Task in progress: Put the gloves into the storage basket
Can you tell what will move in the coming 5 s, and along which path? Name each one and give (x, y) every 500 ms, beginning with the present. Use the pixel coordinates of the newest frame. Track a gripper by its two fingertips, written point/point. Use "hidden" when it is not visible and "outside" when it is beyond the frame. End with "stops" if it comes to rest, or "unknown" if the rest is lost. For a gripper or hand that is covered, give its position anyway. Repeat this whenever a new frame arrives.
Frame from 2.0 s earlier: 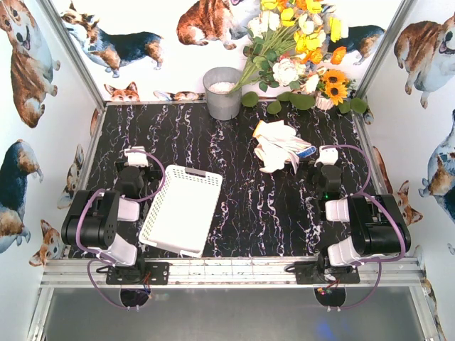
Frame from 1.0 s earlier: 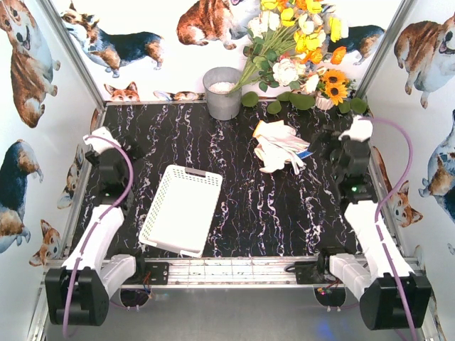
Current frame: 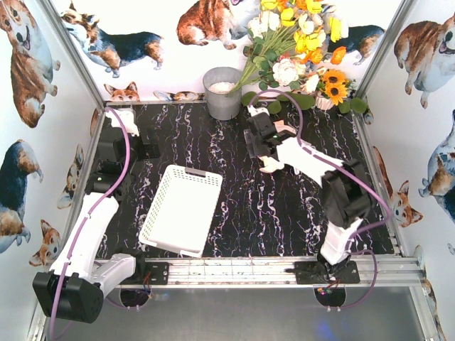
blue-dotted white work glove: (279, 154) (279, 154) (268, 161) (256, 167) (250, 178) (253, 189) (255, 189) (260, 192) (266, 213) (264, 221) (263, 221)
robot's left gripper: (130, 142)/(157, 140) (131, 141)/(157, 140) (132, 141)/(157, 140) (175, 151)/(195, 159) (230, 152)/(237, 172) (253, 178)/(253, 187) (258, 180)/(258, 180) (273, 176)/(273, 176) (271, 198)/(271, 198) (247, 202)/(269, 203) (257, 201)/(265, 204)
robot's right gripper: (255, 151)/(268, 148) (260, 137)/(262, 137) (277, 113)/(277, 113) (262, 127)/(262, 127) (253, 161)/(253, 161) (252, 177)/(252, 177) (261, 174)/(271, 171) (281, 178)/(296, 180) (290, 184)/(308, 190) (294, 201)/(315, 208) (287, 217)/(293, 220)

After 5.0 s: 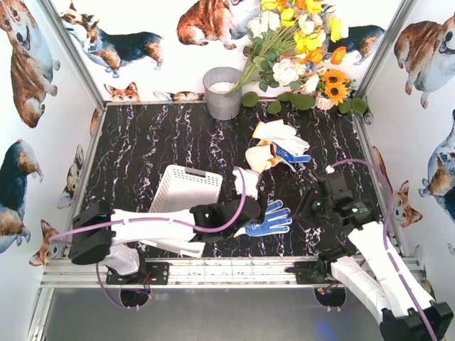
blue-dotted white work glove: (290, 155) (290, 155) (290, 155) (290, 155) (290, 155) (290, 155) (290, 155) (291, 154) (301, 156) (301, 163) (285, 163)
robot's left gripper: (257, 201)/(265, 203) (252, 208)/(255, 209) (255, 220)/(257, 221) (262, 229)/(264, 229) (252, 205)/(271, 211) (176, 155)/(201, 155) (136, 164)/(161, 161) (131, 165)/(156, 163) (136, 163)/(161, 163) (169, 164)/(191, 170) (251, 164)/(268, 181)
robot's right gripper: (288, 216)/(294, 220) (279, 219)/(280, 220) (277, 213)/(278, 214) (268, 196)/(270, 197) (279, 173)/(288, 175) (293, 169)/(304, 172) (288, 171)/(299, 171) (293, 171)/(294, 171) (307, 150)/(307, 150) (308, 145)/(308, 145) (291, 146)/(291, 146)

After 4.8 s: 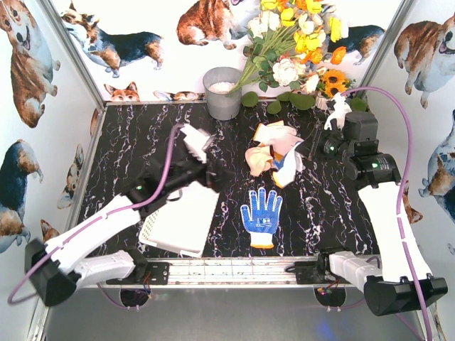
blue-dotted white work glove: (287, 166) (282, 159) (278, 159) (275, 174) (272, 176) (271, 172) (270, 170) (271, 174) (273, 180) (276, 185) (273, 185)
robot's left gripper: (216, 160)/(236, 174) (270, 168)/(287, 186) (278, 171)/(280, 173) (261, 175)/(261, 175) (266, 177)/(266, 177) (270, 169)/(270, 169) (269, 163)/(269, 163) (272, 158)/(272, 158) (263, 170)/(265, 167) (260, 171)/(262, 169) (259, 170)/(259, 170)
robot's right gripper: (296, 148)/(296, 148) (287, 146)/(287, 146) (285, 146)/(285, 146) (290, 164)/(290, 164) (283, 167)/(297, 174) (275, 172)/(286, 182) (271, 171)/(273, 179) (268, 169)/(268, 169) (268, 173)/(268, 173) stops

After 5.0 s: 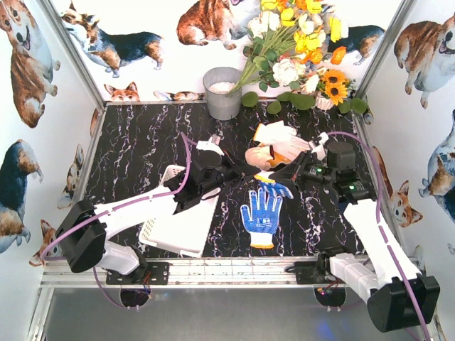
blue-dotted white work glove: (262, 217) (262, 217) (262, 217) (262, 217) (262, 217) (261, 221) (261, 226) stops
blue-dotted white work glove: (273, 185) (269, 186) (266, 188) (264, 190) (266, 196) (265, 203) (265, 206) (265, 210) (265, 215) (265, 219) (264, 222)
robot's left gripper: (260, 170)/(260, 170) (257, 162)/(257, 162) (258, 171)/(258, 171) (259, 193)/(259, 193) (258, 209)/(258, 209) (257, 221)/(257, 221) (255, 221)/(255, 221) (256, 225)/(256, 225) (255, 231)/(255, 231) (253, 241)/(254, 241) (244, 240)/(254, 240)
robot's right gripper: (270, 177)/(270, 177) (268, 162)/(268, 162) (269, 175)/(269, 175) (271, 195)/(271, 195) (270, 209)/(270, 209) (269, 225)/(269, 225) (268, 220)/(268, 220) (270, 226)/(270, 226) (268, 233)/(268, 233) (268, 240)/(268, 240) (269, 245)/(270, 245)

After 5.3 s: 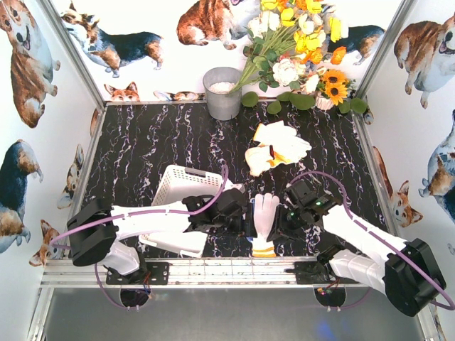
robot's left gripper: (241, 236)/(256, 236) (249, 240)/(256, 240) (254, 242)/(257, 241) (254, 236)/(257, 236) (253, 238)/(256, 237) (254, 236)/(254, 236) (253, 238)/(253, 238) (252, 242)/(252, 242) (251, 244)/(251, 244) (244, 232)/(254, 231) (246, 199)/(252, 198)
robot's right gripper: (268, 241)/(272, 242) (268, 241)/(274, 243) (269, 244)/(273, 245) (268, 243)/(272, 244) (268, 243)/(272, 244) (270, 243)/(270, 243) (273, 245)/(273, 245) (273, 247)/(273, 247) (274, 250)/(274, 250) (272, 232)/(283, 235) (280, 206)/(288, 210)

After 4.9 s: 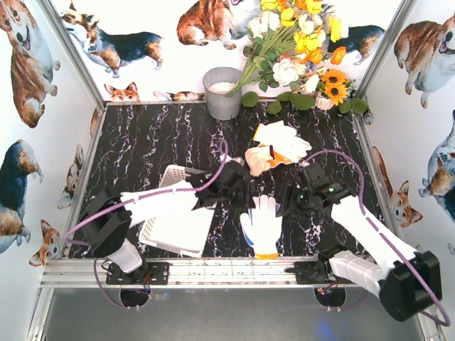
robot's left gripper: (247, 207)/(254, 206) (254, 196)/(258, 195) (251, 199)/(255, 199) (254, 198)/(255, 198) (254, 197)/(254, 197) (250, 198)/(250, 198) (247, 200)/(247, 200) (248, 194)/(254, 194) (261, 191)/(264, 192) (260, 194)/(263, 195) (260, 197)/(260, 197)
robot's right gripper: (277, 215)/(287, 219) (281, 204)/(287, 207) (277, 207)/(282, 210) (279, 208)/(279, 208) (280, 206)/(280, 206) (277, 209)/(278, 209) (273, 208)/(274, 208) (270, 204)/(276, 207) (273, 214)/(281, 218) (273, 217)/(281, 221) (273, 229)/(278, 231)

